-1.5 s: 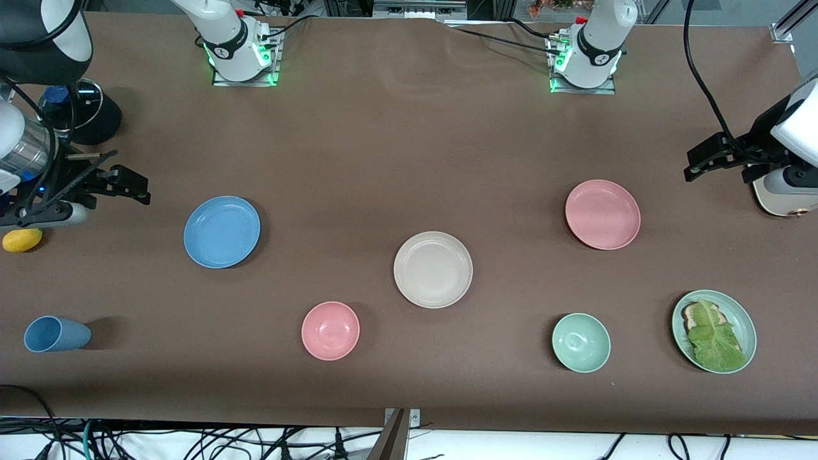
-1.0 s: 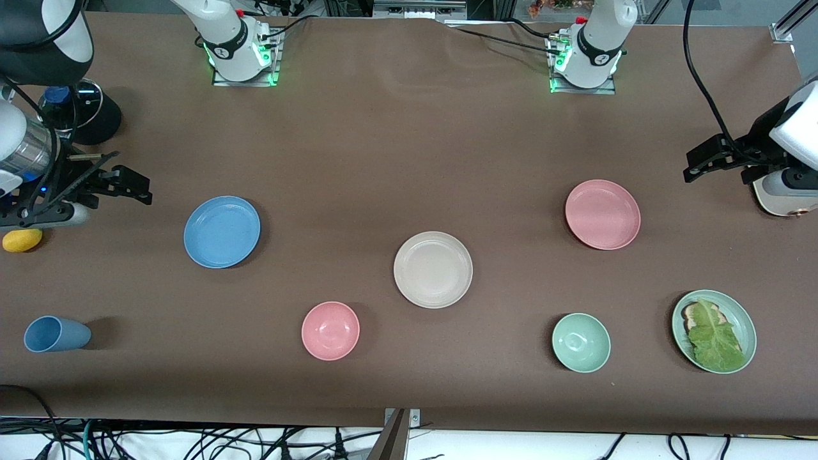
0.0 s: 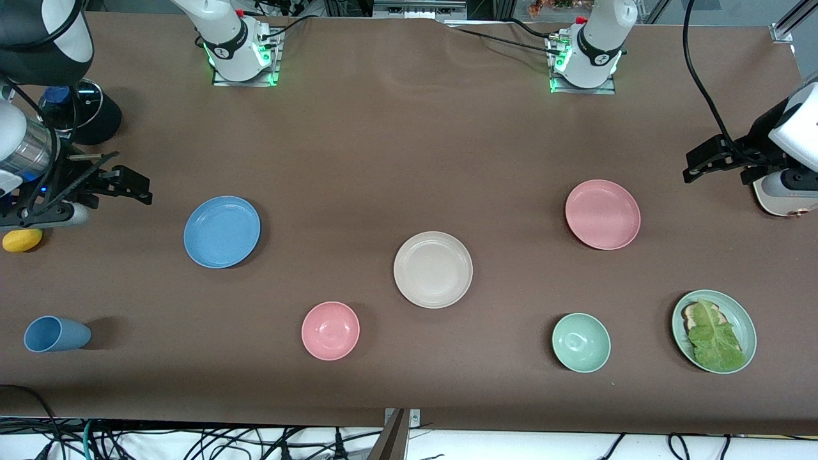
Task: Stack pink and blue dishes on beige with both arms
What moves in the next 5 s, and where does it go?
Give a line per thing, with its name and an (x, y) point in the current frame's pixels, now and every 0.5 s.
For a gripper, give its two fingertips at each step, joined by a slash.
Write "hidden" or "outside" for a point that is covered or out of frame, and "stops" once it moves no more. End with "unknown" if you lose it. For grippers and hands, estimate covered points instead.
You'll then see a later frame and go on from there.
robot's left gripper: (687, 177)/(740, 178) (687, 177)/(740, 179) (687, 177)/(739, 179) (686, 178)/(739, 179) (668, 196)/(718, 197) (638, 239)/(682, 240) (606, 250)/(647, 252) (631, 255)/(667, 260) (625, 231)/(657, 239) (631, 208)/(659, 219) (628, 209)/(654, 220)

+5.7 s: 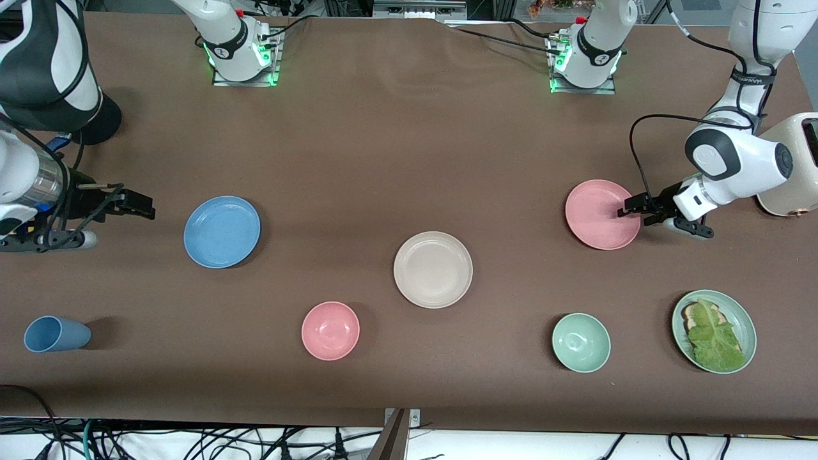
pink plate: (603, 215) (600, 215) (593, 218) (584, 223) (526, 229) (466, 237) (449, 246) (433, 256) (433, 267) stops
blue plate: (222, 231) (222, 231) (222, 231) (222, 231) (222, 231) (223, 231) (223, 232) (224, 233) (212, 240) (267, 241) (355, 239)
robot's left gripper: (620, 215)/(644, 223) (619, 219)/(633, 223) (625, 222)/(626, 223) (619, 230)/(620, 230) (566, 239)/(567, 240) (498, 246)/(500, 246) (468, 256)/(469, 256) (466, 261)/(467, 261) (461, 265)/(475, 267) (481, 257)/(506, 261) (556, 233)/(592, 241)
robot's right gripper: (106, 217)/(151, 215) (112, 231)/(156, 229) (115, 239)/(157, 235) (127, 239)/(165, 237) (153, 235)/(188, 233) (172, 233)/(203, 231) (186, 233)/(198, 233) (188, 234)/(191, 234) (166, 243)/(168, 243) (213, 251)/(215, 251) (315, 241)/(317, 240)

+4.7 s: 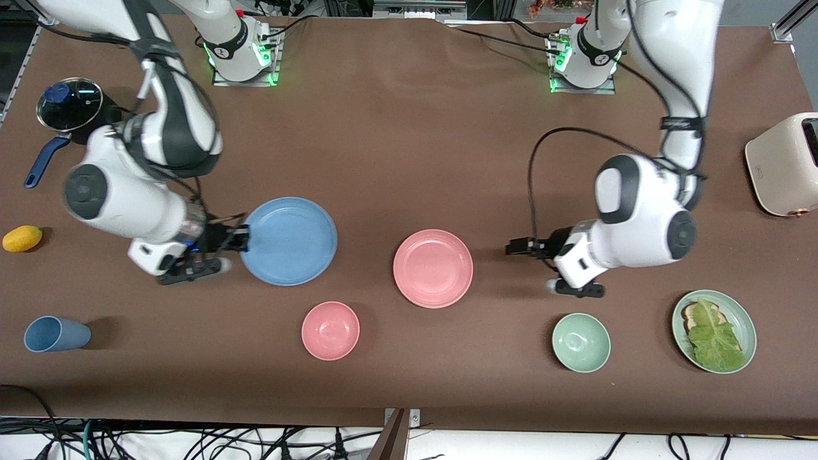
blue plate: (288, 241) (377, 240) (405, 251) (431, 261) stops
robot's left gripper: (506, 250)/(534, 254) (582, 230)/(621, 237) (642, 223)/(687, 234) (694, 203)/(744, 213) (689, 184)/(737, 197) (706, 205)/(754, 212) (680, 181)/(734, 185) (691, 161)/(745, 165) stops
robot's right gripper: (243, 248)/(245, 247) (340, 241)/(342, 241) (383, 245)/(385, 245) (392, 253)/(393, 254) (393, 257)/(394, 257) (382, 258)/(403, 260) (304, 269)/(343, 273) (205, 234)/(250, 237) (147, 171)/(196, 171) (131, 161)/(181, 159) (127, 155)/(177, 153)

